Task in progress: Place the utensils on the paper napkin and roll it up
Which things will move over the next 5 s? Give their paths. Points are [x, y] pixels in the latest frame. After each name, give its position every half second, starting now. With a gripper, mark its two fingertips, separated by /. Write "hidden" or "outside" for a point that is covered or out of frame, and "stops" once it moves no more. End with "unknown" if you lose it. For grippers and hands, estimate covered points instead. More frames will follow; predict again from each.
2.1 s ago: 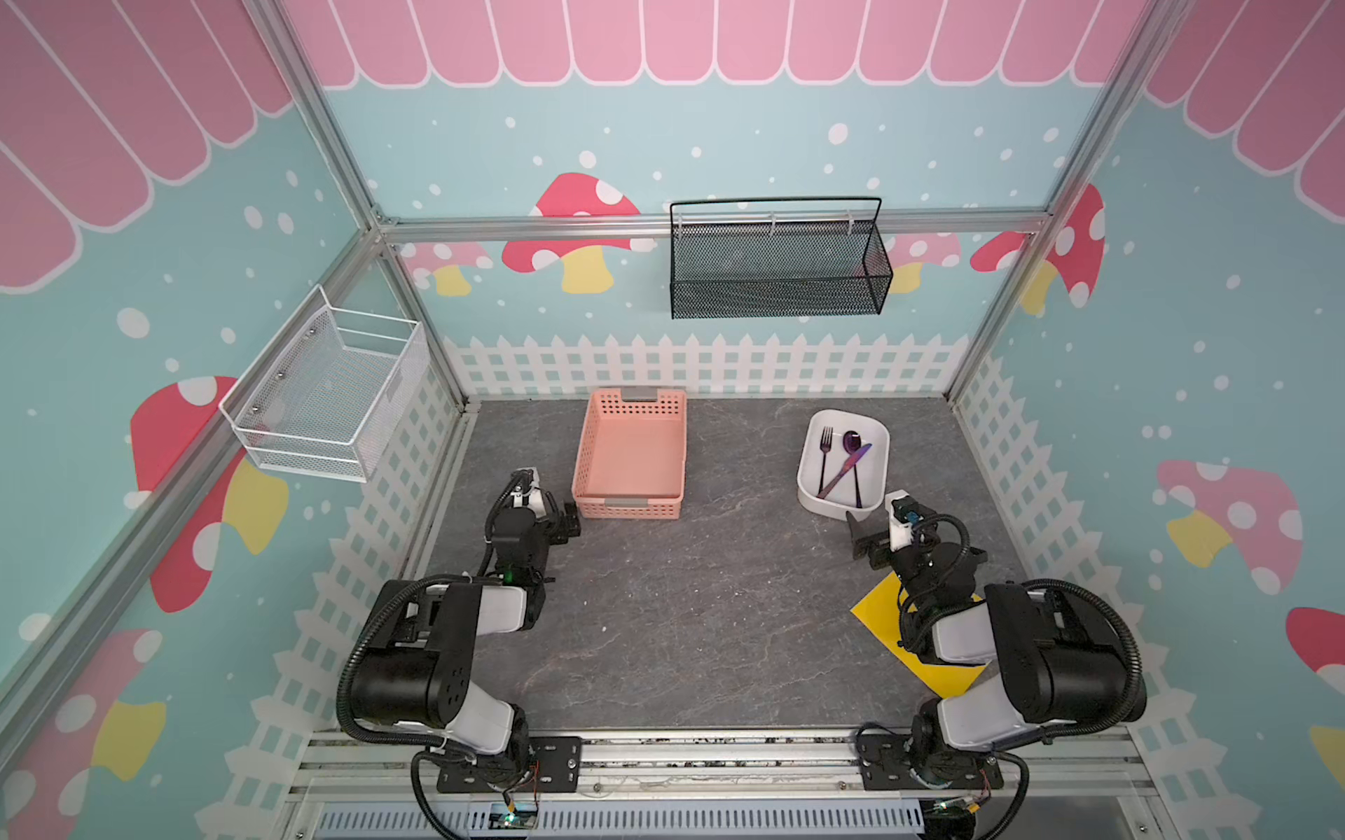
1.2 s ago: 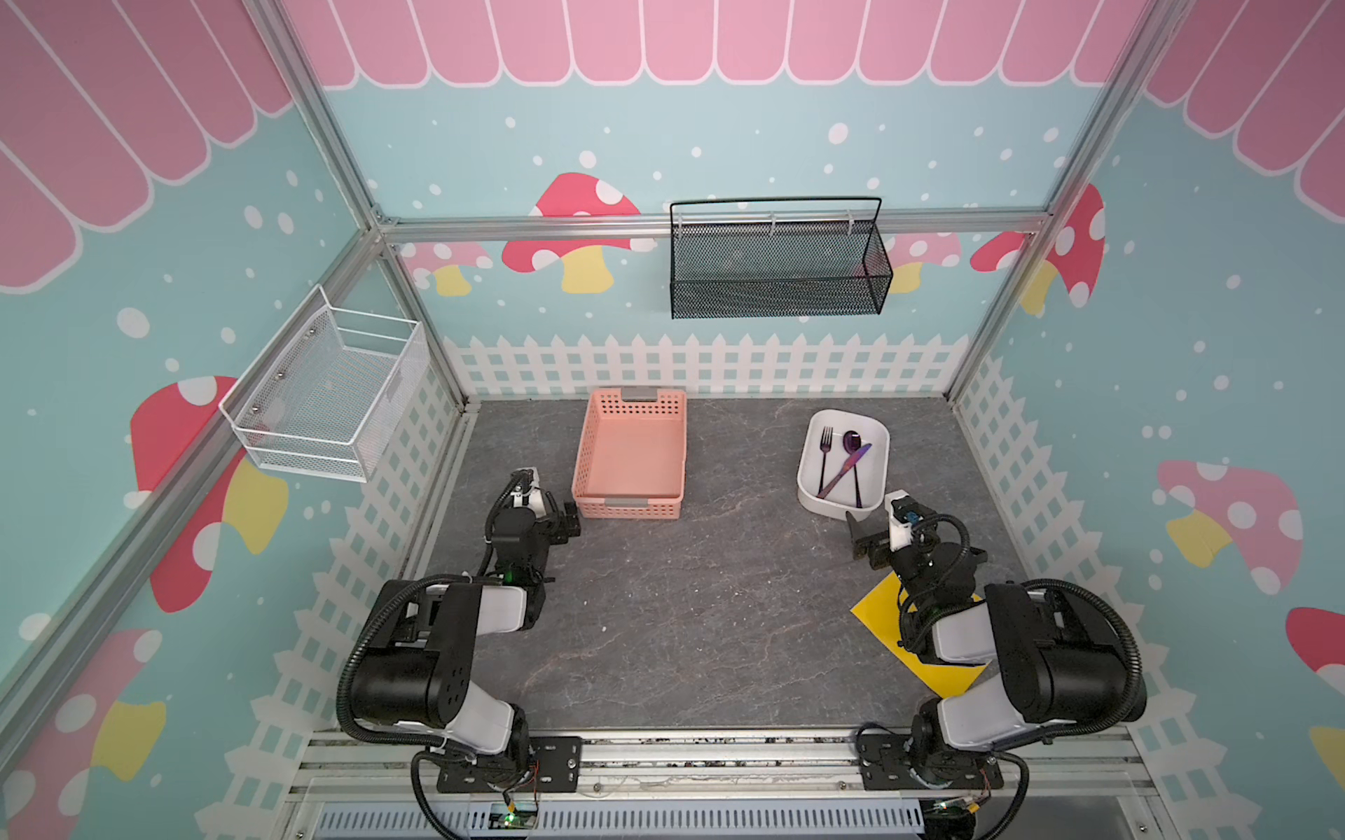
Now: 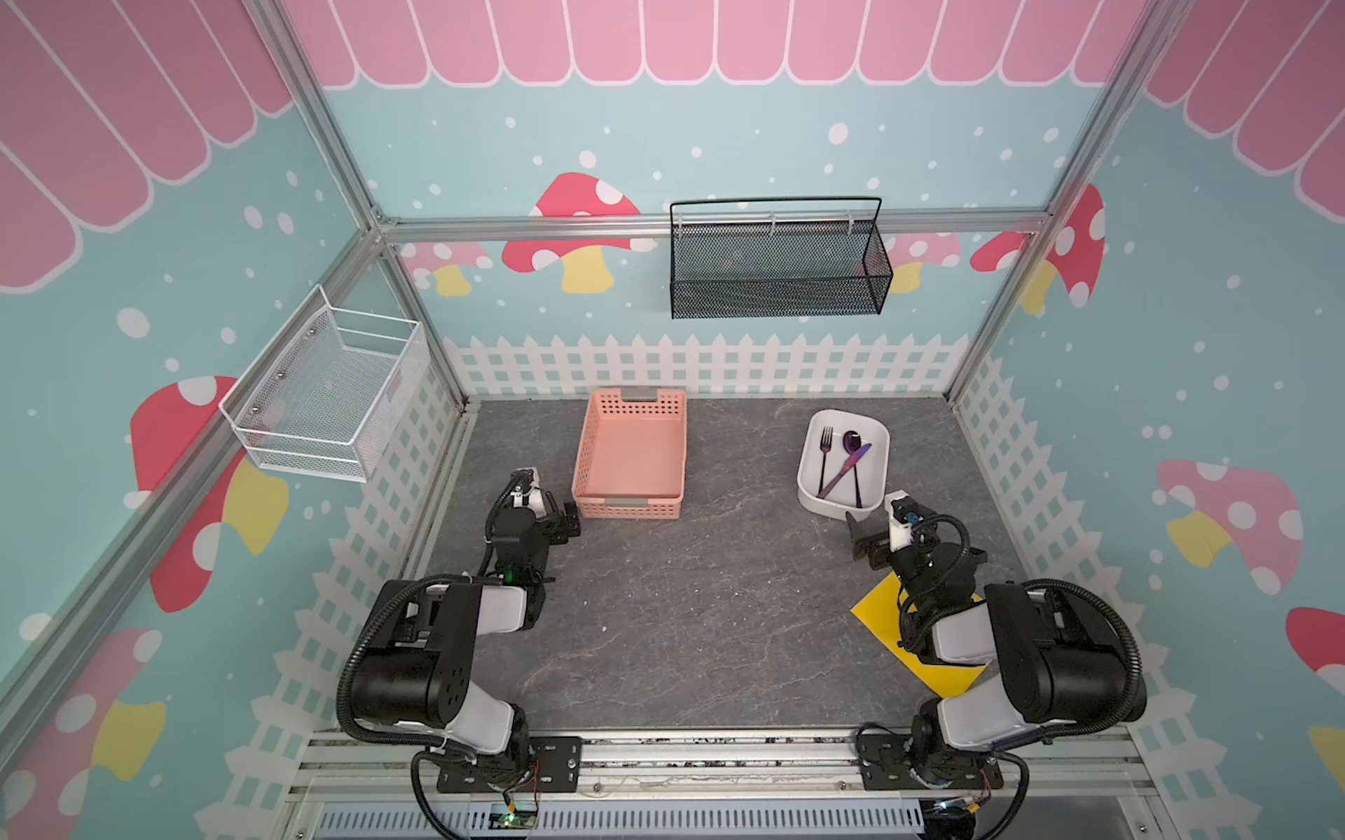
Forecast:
yellow paper napkin: [933, 624] [933, 624] [933, 624] [933, 624] [933, 624] [933, 624] [933, 624] [931, 626] [908, 622] [834, 605] [785, 600]
robot's left gripper: [518, 497]/[569, 493] [515, 499]/[567, 493] [517, 467]/[573, 460] [493, 449]/[552, 434] [512, 473]/[568, 463] [523, 483]/[577, 473] [529, 486]/[582, 477] [529, 487]/[581, 477] [529, 487]/[581, 476] [530, 487]/[582, 476] [542, 489]/[595, 481]
robot's right gripper: [850, 513]/[900, 497] [858, 510]/[910, 500] [880, 478]/[936, 476] [888, 478]/[943, 483] [875, 478]/[926, 488] [858, 536]/[905, 551] [825, 580]/[869, 597] [825, 579]/[869, 597] [801, 596]/[843, 613] [729, 584]/[767, 598] [671, 577]/[707, 590]

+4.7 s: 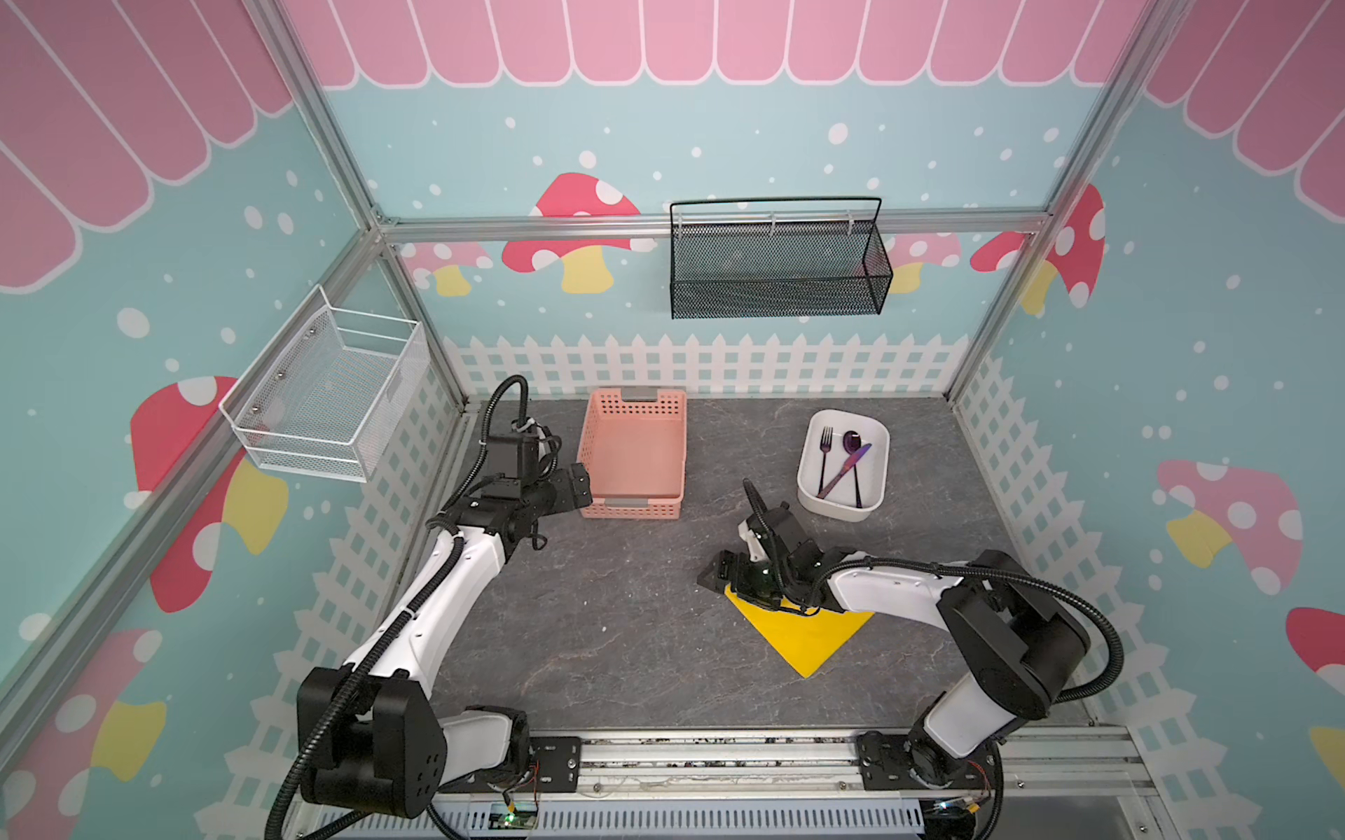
yellow paper napkin: [801, 601] [771, 599] [757, 596] stops
robot's right gripper: [699, 579]/[736, 593] [663, 583]/[699, 595] [654, 577]/[691, 586] [667, 538]/[702, 539] [754, 455]/[791, 459] [802, 435]/[829, 439] [822, 438]/[842, 442] [849, 449]/[860, 451] [849, 465]/[858, 466] stops

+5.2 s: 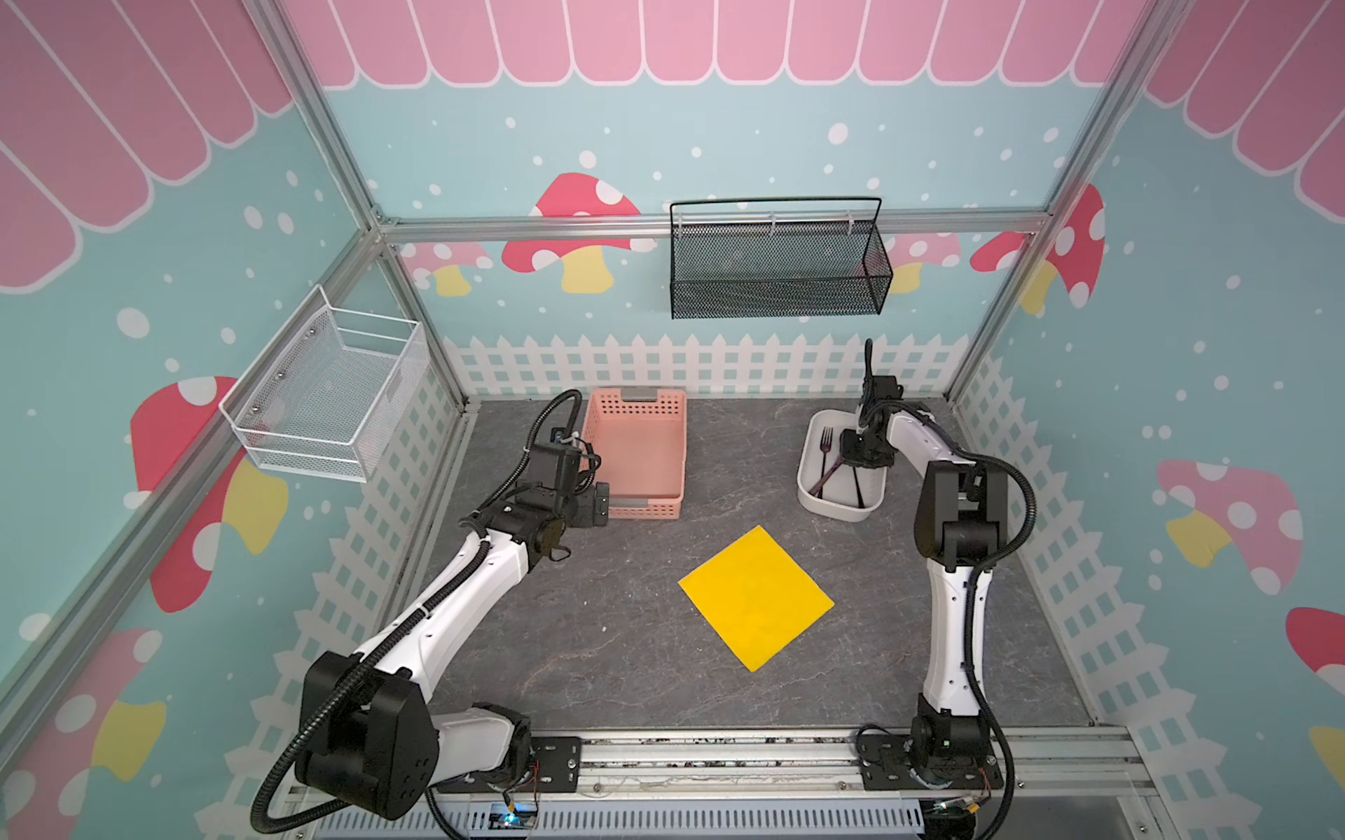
dark purple spoon: [855, 464] [853, 464] [857, 462] [864, 456] [872, 439] [880, 431] [880, 429] [848, 461] [807, 510] [772, 556] [758, 586]
robot's right gripper: [851, 461]/[857, 462] [852, 460]/[853, 460] [857, 453]/[858, 453] [863, 443]/[864, 443] [875, 423]/[876, 423] [882, 419]/[883, 419] [883, 411]/[884, 411] [844, 442]/[845, 442] [803, 491]/[803, 491] [763, 533]/[764, 533] [755, 565]/[756, 565]

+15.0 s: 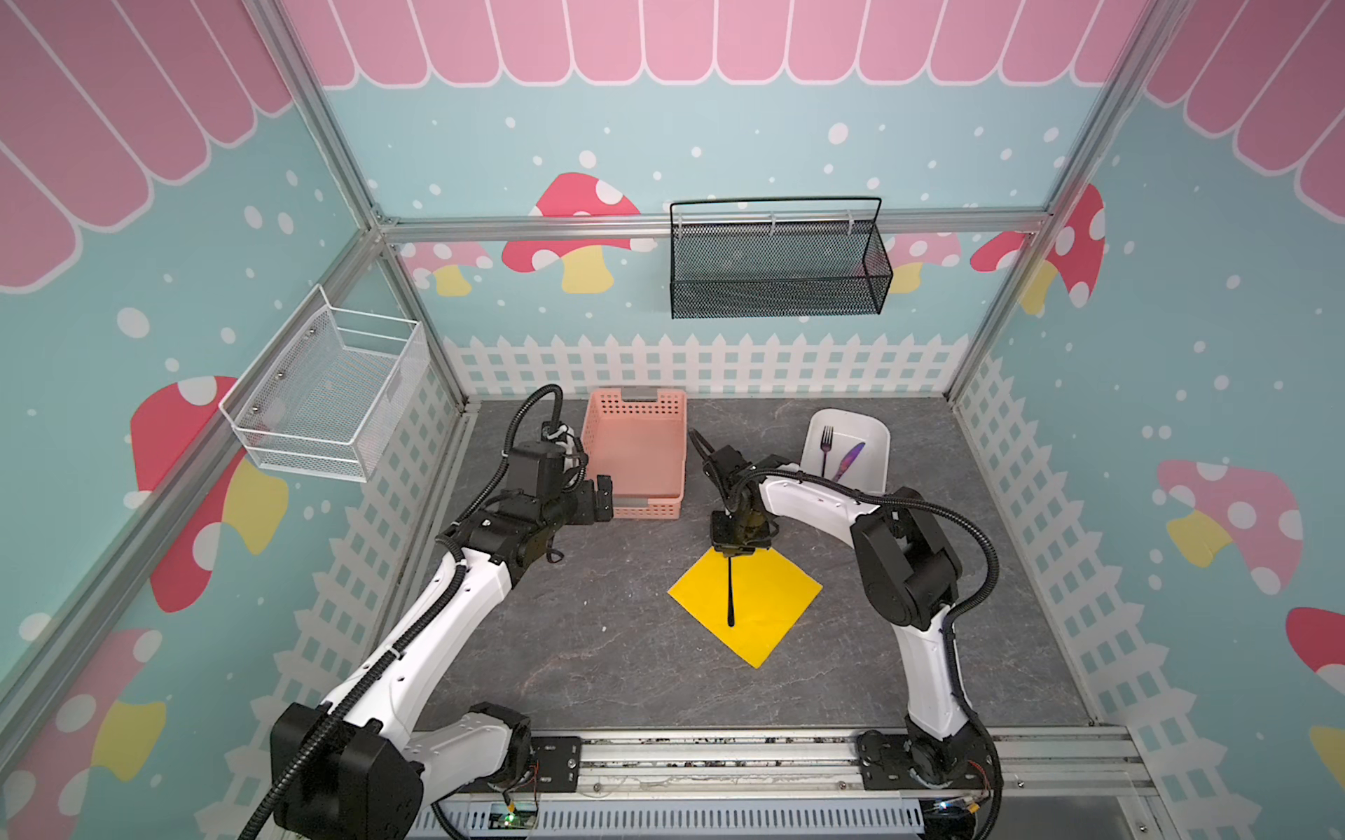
robot's right gripper: [726, 553]/[731, 553] [727, 545]/[735, 545] [771, 499]/[781, 500] [834, 463]/[845, 465] [820, 455]/[830, 457] [819, 456]/[829, 458] [820, 455]/[826, 457] [823, 455]/[825, 456] [828, 454]/[830, 454] [835, 435]/[836, 435] [841, 433]/[842, 434]

